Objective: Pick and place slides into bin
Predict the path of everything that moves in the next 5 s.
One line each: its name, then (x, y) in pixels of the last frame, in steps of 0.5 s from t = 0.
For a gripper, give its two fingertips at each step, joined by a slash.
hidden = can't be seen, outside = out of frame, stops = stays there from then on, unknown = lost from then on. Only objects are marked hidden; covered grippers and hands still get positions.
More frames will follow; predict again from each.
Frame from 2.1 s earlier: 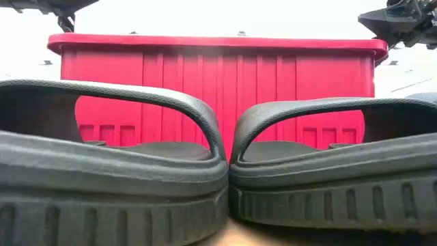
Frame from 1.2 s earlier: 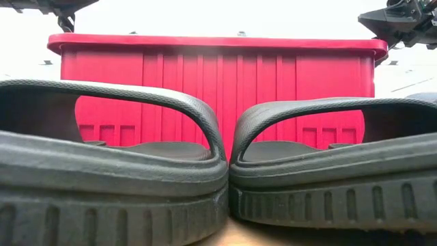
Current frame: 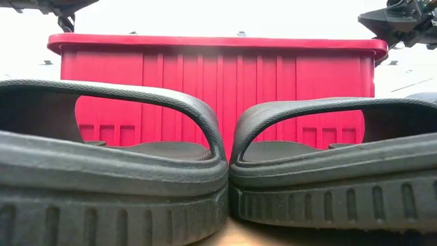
robot's right gripper: (357, 12)/(357, 12) (357, 12)/(357, 12) (357, 12)/(357, 12) (358, 11)/(358, 11) outside outside outside outside outside outside outside

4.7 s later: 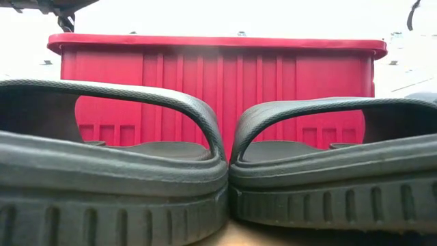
black slide sandal: hidden hidden hidden (432, 38) (317, 12) (315, 28) hidden hidden hidden hidden hidden
robot's right gripper: outside outside outside outside outside (305, 20)/(305, 20) (296, 76)/(296, 76) (297, 110)/(297, 110) (296, 111)/(293, 114) (294, 114)/(291, 116) (260, 99)/(259, 99)

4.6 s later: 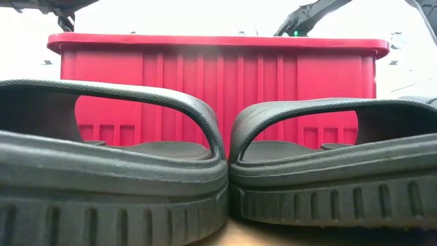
robot's right gripper: (291, 109)/(288, 111) (254, 104)/(254, 104) (256, 125)/(256, 125) (267, 139)/(267, 139) (274, 138)/(274, 138) (257, 95)/(257, 95) outside outside outside outside outside

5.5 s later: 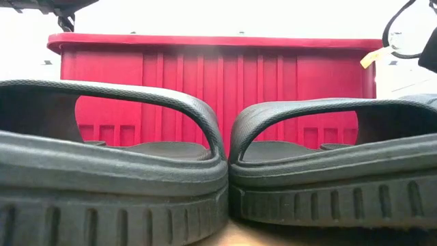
robot's right gripper: outside outside outside outside (283, 53)/(283, 53) (267, 88)/(266, 88) (264, 114)/(264, 114) (263, 119)/(263, 119) (271, 121)/(270, 121) (267, 126)/(263, 127) (261, 120)/(256, 121)

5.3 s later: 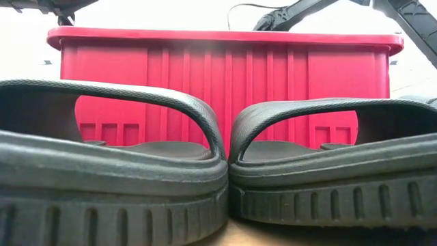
robot's right gripper: (260, 118)/(255, 119) (225, 97)/(225, 98) (223, 119)/(223, 119) (236, 142)/(236, 142) (226, 73)/(226, 73) outside outside outside outside outside outside

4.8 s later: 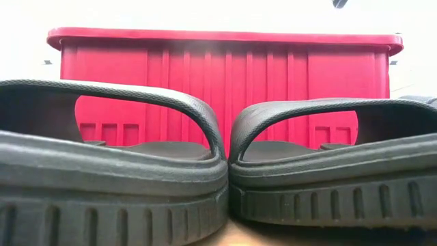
robot's left gripper: outside outside outside outside outside (317, 16)/(316, 15) outside outside outside outside outside

